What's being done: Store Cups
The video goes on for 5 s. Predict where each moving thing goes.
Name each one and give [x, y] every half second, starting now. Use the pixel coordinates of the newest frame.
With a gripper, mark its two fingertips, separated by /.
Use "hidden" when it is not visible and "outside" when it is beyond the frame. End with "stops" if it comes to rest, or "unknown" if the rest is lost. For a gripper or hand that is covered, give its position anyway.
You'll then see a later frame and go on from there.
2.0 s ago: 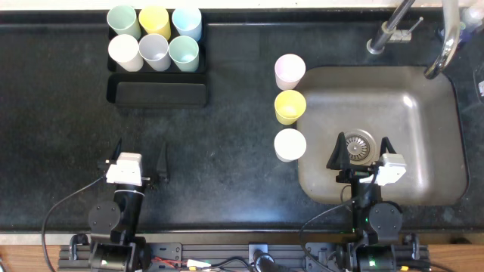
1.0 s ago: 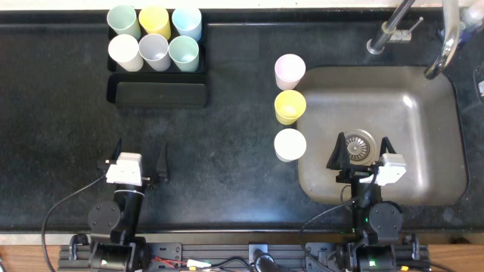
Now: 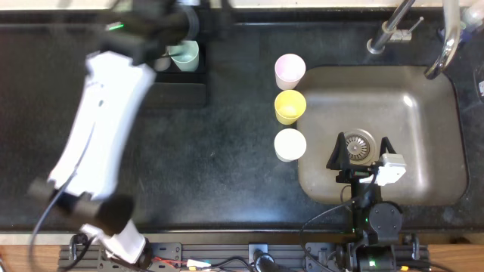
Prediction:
pink cup: [290, 72] [290, 72] [290, 72] [289, 69] [284, 55] [196, 36] [139, 63] [121, 77] [121, 78] [122, 81] [123, 83]
left gripper: [180, 24]/[222, 26] [237, 60]/[273, 57] [259, 69]/[286, 65] [273, 68]/[280, 67] [269, 54]/[275, 53] [183, 39]/[187, 35] [126, 65]/[131, 61] [109, 80]/[113, 76] [108, 82]/[115, 76] [107, 84]/[119, 75] [105, 87]/[122, 75]

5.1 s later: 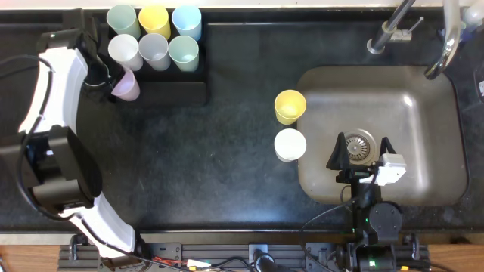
yellow cup: [290, 107] [290, 107] [290, 107] [290, 107] [290, 107] [283, 102] [224, 82] [149, 65] [146, 70] [150, 75] [153, 80]
left gripper: [105, 88]/[123, 75] [158, 94]/[181, 84] [210, 100]/[239, 93] [263, 107]/[297, 102] [270, 107]/[286, 105] [267, 103]/[273, 101] [211, 83]/[216, 80] [137, 67]/[142, 63] [135, 73]/[139, 69] [138, 78]/[143, 74] [137, 84]/[149, 75]

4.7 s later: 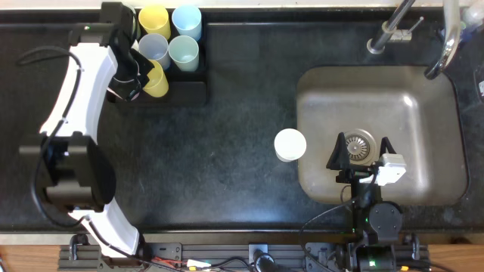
left gripper: [140, 80]/[144, 76] [135, 87]/[152, 75] [124, 98]/[152, 76] [92, 132]/[129, 106] [99, 170]/[140, 181] [123, 142]/[165, 150] [128, 136]/[170, 144] stops
right gripper: [341, 132]/[386, 137] [341, 132]/[386, 137] [341, 132]/[386, 137] [341, 132]/[386, 137] [341, 132]/[386, 137] [341, 132]/[386, 137] [341, 132]/[386, 137] [341, 134]/[385, 139] [340, 136]/[385, 142] [338, 137]/[382, 141] [324, 131]/[365, 127]

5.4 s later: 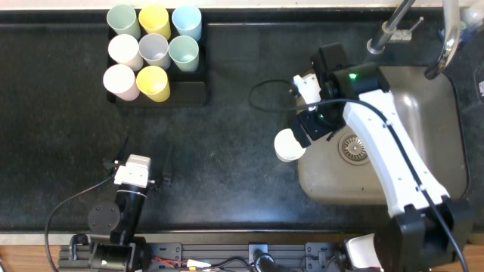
white cup: [290, 145] [290, 145] [293, 141] [250, 76] [191, 80] [191, 82] stops
right gripper: [296, 137]/[330, 119] [293, 141]/[322, 123] [301, 135]/[306, 131] [260, 72]/[265, 69] [196, 76]/[200, 73] [197, 79]/[201, 76] [198, 82]/[202, 79] [198, 84]/[203, 81] [195, 87]/[207, 79] [219, 89]/[247, 75] [291, 82]/[332, 74]

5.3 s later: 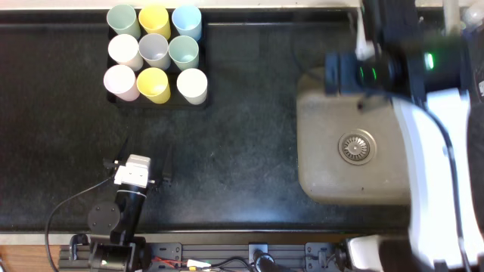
right gripper: [330, 79]/[378, 74] [339, 108]/[386, 111] [346, 122]/[393, 128] [346, 131]/[394, 137] [345, 132]/[392, 136] [334, 134]/[380, 134] stops

